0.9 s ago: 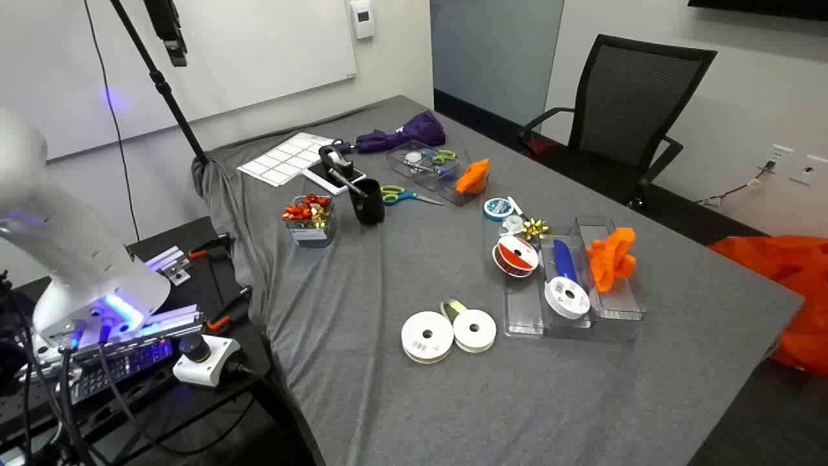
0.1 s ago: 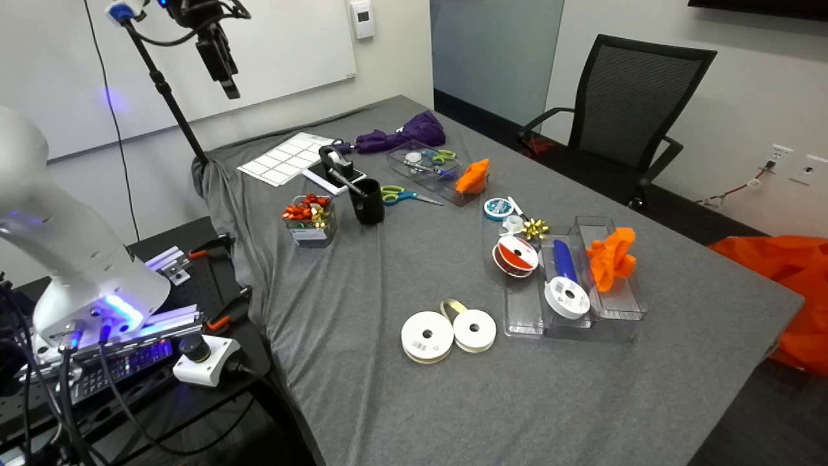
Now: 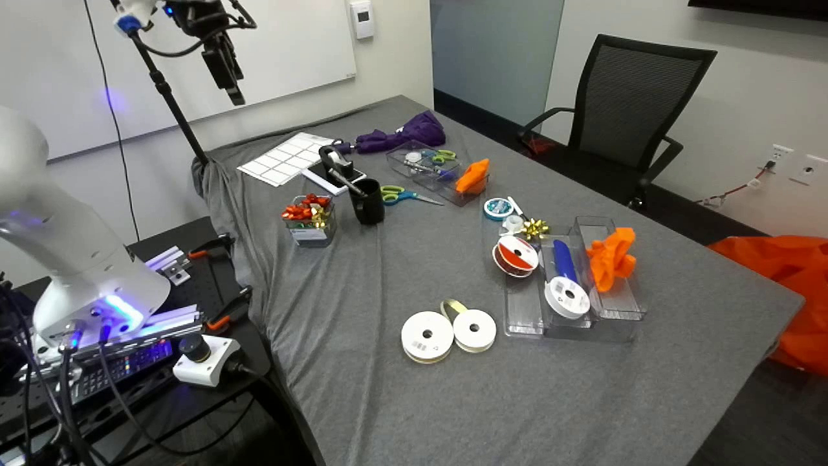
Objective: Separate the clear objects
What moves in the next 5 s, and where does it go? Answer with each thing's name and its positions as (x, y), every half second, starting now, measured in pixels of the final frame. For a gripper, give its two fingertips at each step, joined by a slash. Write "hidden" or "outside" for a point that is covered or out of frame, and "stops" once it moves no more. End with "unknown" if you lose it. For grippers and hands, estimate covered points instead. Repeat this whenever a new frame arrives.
gripper: (241, 100)/(239, 78) (264, 149)/(265, 124) (279, 179)/(285, 156) (280, 179)/(286, 157) (299, 193)/(304, 170) (306, 229)/(308, 206) (312, 243)/(312, 220) (315, 244)/(314, 225) (314, 241)/(314, 235) (317, 230)/(317, 228) (314, 217)/(314, 216)

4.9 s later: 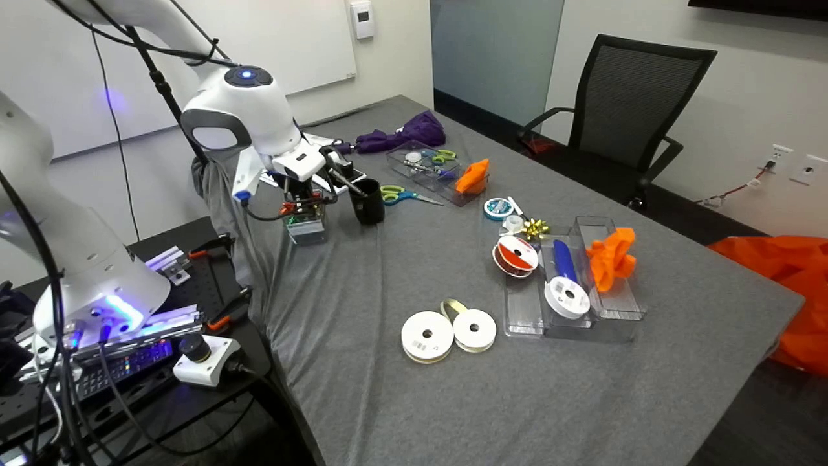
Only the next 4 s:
clear box of gift bows: (303, 212) (299, 202) (285, 181) (272, 170) (287, 197) (304, 239) (310, 269) (315, 276) (318, 278)
gripper: (314, 219)/(314, 218) (313, 210)/(313, 209) (301, 190)/(301, 189) (283, 169)/(283, 168) (298, 197)/(298, 196) (319, 242)/(319, 241) (322, 276)/(322, 274) (332, 284)/(332, 278) (327, 279)/(326, 258)

